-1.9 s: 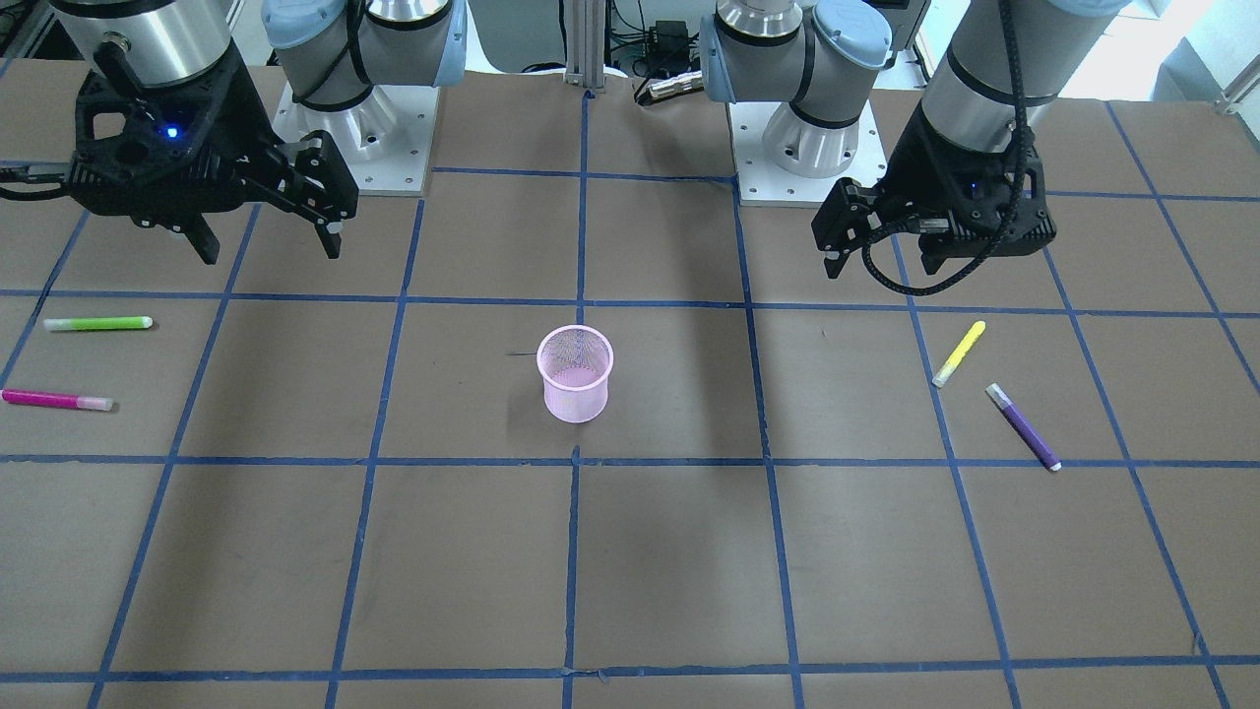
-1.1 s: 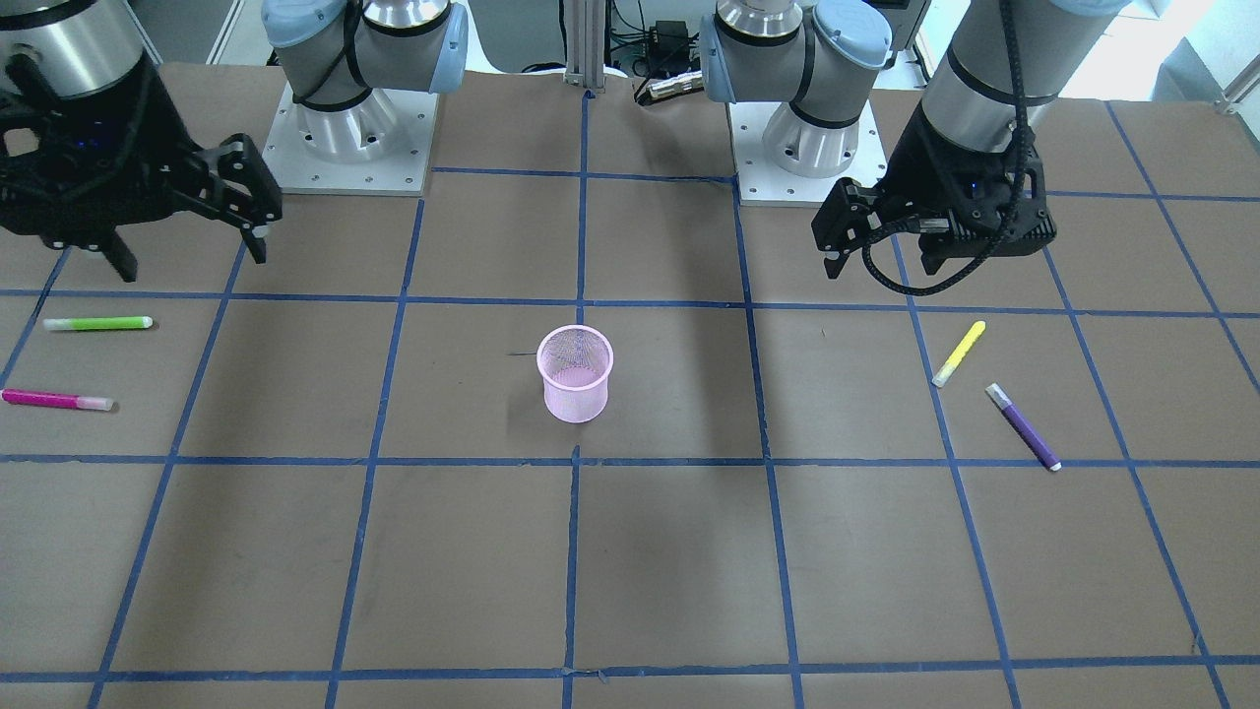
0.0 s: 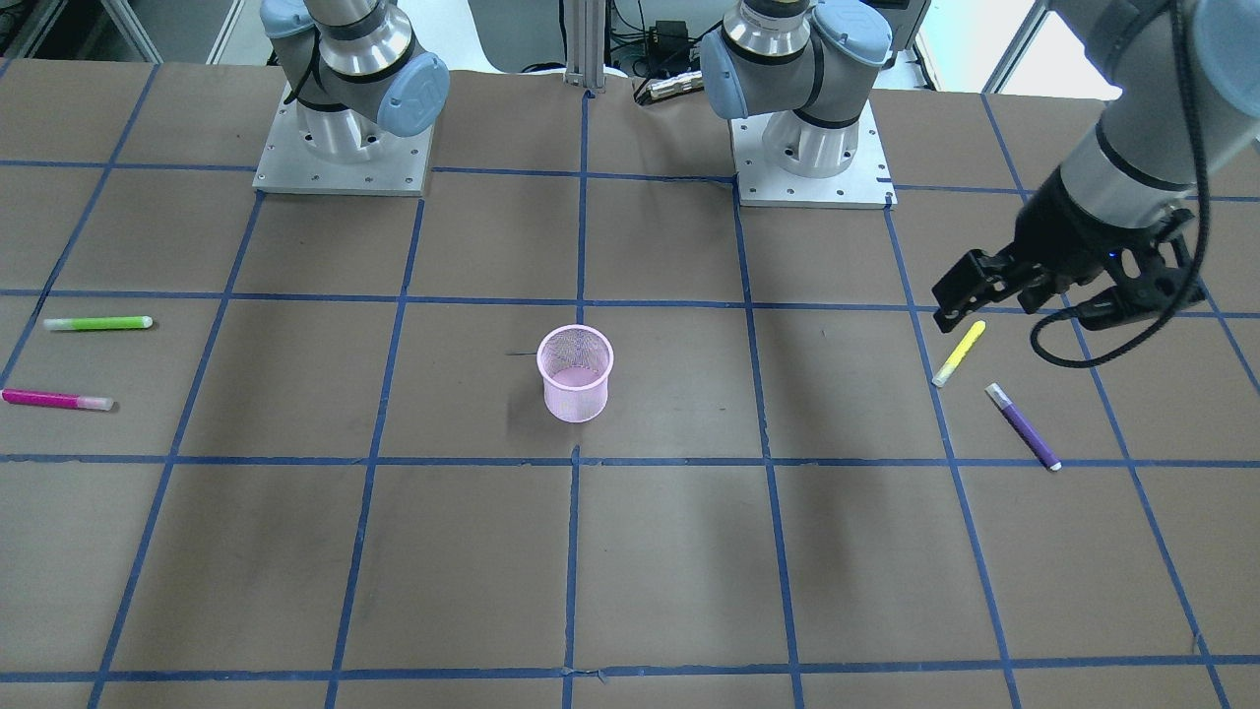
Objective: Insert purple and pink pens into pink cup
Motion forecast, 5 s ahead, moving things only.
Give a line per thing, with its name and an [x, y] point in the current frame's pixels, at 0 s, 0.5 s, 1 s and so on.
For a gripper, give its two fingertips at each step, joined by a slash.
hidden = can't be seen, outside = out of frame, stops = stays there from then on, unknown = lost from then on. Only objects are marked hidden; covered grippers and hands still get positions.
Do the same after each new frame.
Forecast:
pink pen: [57, 400] [57, 400] [57, 400] [57, 400] [55, 402] [54, 405] [29, 394] [69, 370] [139, 343] [309, 331] [445, 333]
purple pen: [1024, 427] [1024, 427] [1024, 427] [1024, 427] [1024, 427] [1024, 427] [1024, 427] [1054, 442] [1096, 462] [1051, 469] [992, 464]
robot's left gripper: [1017, 309]/[940, 326] [1093, 373]/[1029, 397] [1098, 429]/[1041, 453] [1094, 442]/[1041, 464] [1074, 449]/[1029, 469] [1058, 454]/[1027, 468] [1047, 458]/[1034, 464] [1066, 465]/[1056, 470] [1137, 497]/[1126, 502] [1101, 509]/[1087, 514] [1014, 503]/[1000, 509]
robot's right gripper: outside [2, 348]/outside [34, 363]/outside [41, 374]/[4, 431] [40, 387]/[15, 428] [31, 400]/[24, 412] [3, 391]/outside outside [70, 333]/[63, 349] [266, 315]/[260, 330] [428, 313]/[425, 326]

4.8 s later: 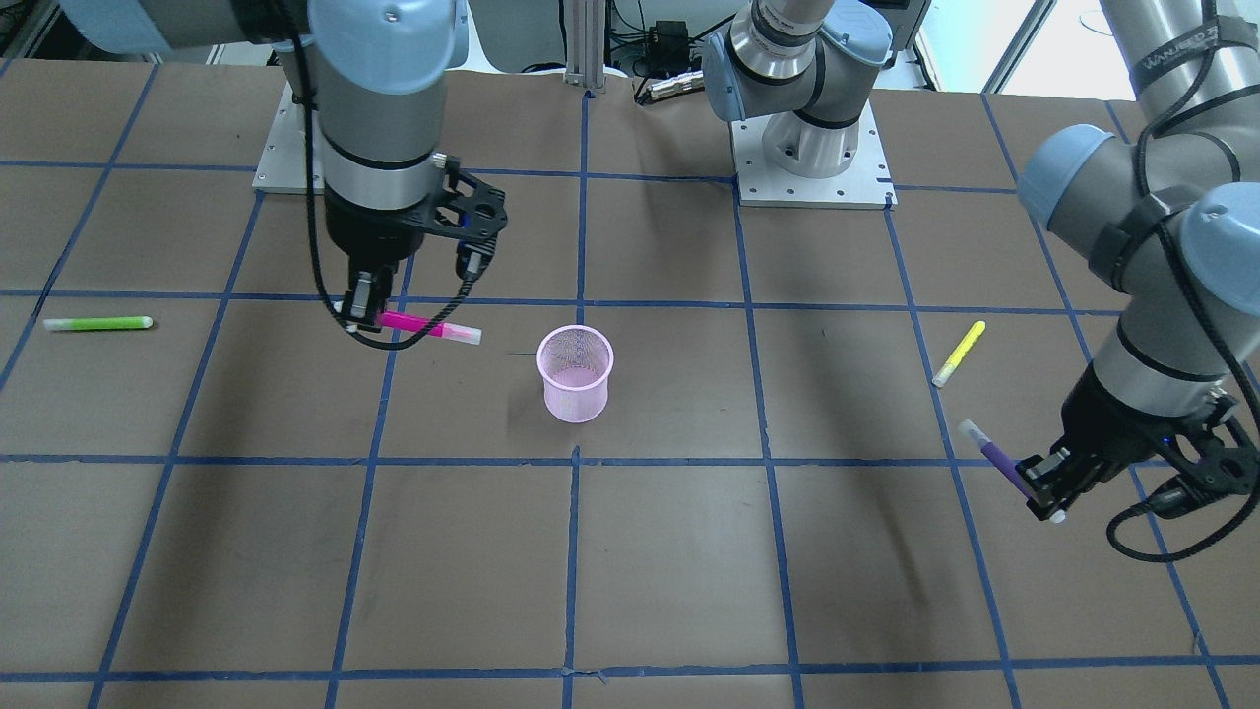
pink pen: [423, 327] [474, 342] [525, 357] [563, 368] stops
purple pen: [1012, 471] [966, 456] [920, 441] [872, 424] [819, 406] [722, 384] [620, 363] [607, 367] [596, 373] [585, 378] [581, 378]
robot's left gripper: [1050, 508]/[1036, 514] [971, 489]/[957, 495] [942, 471]/[928, 477] [918, 461]/[904, 467] [862, 440]/[847, 445] [726, 421]/[710, 425] [628, 397]/[612, 399] [597, 389]/[581, 391] [601, 403]/[586, 406] [605, 403]/[580, 407] [628, 388]/[551, 398]
robot's right gripper: [374, 313]/[369, 327] [465, 314]/[463, 327] [501, 332]/[501, 344] [512, 332]/[511, 353] [475, 305]/[463, 365] [366, 286]/[311, 356] [336, 263]/[241, 314] [330, 276]/[220, 294] [332, 274]/[224, 274] stops

